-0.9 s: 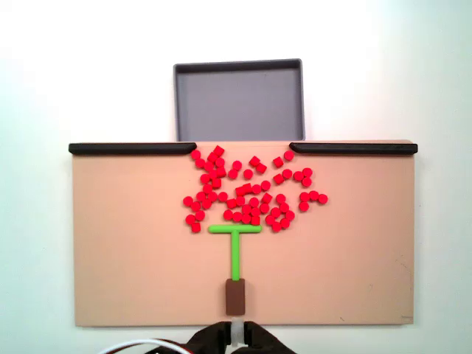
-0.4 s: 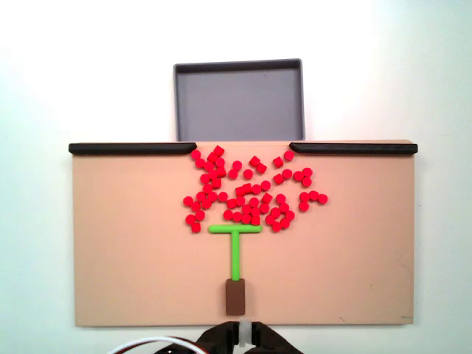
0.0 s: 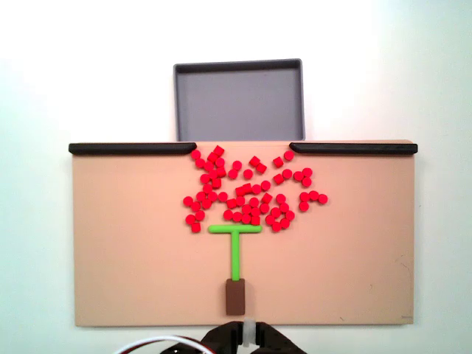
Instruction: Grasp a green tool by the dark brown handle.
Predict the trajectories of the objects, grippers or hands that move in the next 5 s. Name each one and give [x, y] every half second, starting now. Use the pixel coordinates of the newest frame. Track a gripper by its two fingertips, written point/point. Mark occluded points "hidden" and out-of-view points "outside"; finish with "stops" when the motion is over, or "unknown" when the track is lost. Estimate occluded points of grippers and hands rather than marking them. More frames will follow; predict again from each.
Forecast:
green T-shaped tool with brown handle: [235, 270] [235, 270] [235, 270] [235, 270] [235, 270] [235, 270] [235, 270] [235, 270] [236, 273] [237, 278] [237, 282]
black robot gripper: [246, 319]/[252, 319] [246, 325]/[252, 325] [241, 310]/[250, 310] [203, 293]/[249, 296] [212, 299]/[255, 302] [218, 289]/[255, 292] [218, 291]/[252, 294] [218, 293]/[250, 296] [219, 298]/[249, 300] [222, 303]/[249, 305] [225, 309]/[249, 310]

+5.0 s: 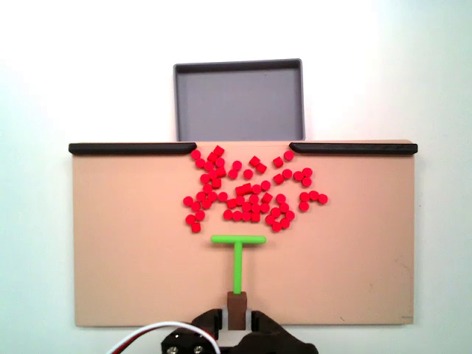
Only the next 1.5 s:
green T-shaped tool with brown handle: [237, 282] [252, 288] [259, 271] [262, 269]
black robot gripper: [225, 309]/[249, 310] [239, 316]/[265, 317] [246, 299]/[273, 300] [249, 297]/[276, 299]

